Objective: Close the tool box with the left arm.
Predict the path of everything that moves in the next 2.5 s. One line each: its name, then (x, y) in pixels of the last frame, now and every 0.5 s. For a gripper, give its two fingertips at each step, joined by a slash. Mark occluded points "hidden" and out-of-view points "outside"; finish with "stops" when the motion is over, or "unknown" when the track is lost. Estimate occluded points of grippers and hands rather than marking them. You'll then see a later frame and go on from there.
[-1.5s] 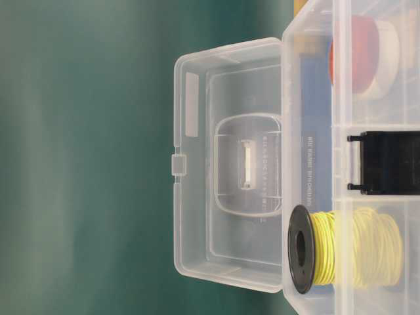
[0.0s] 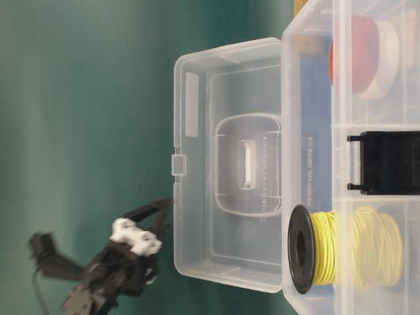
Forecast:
clear plastic toolbox lid: (228, 165) (220, 166) (211, 167) (210, 163) (281, 161) (282, 161)
black robot gripper: (171, 200)/(173, 204) (154, 208)/(158, 213) (137, 216)/(143, 221) (158, 257)/(171, 260) outside outside

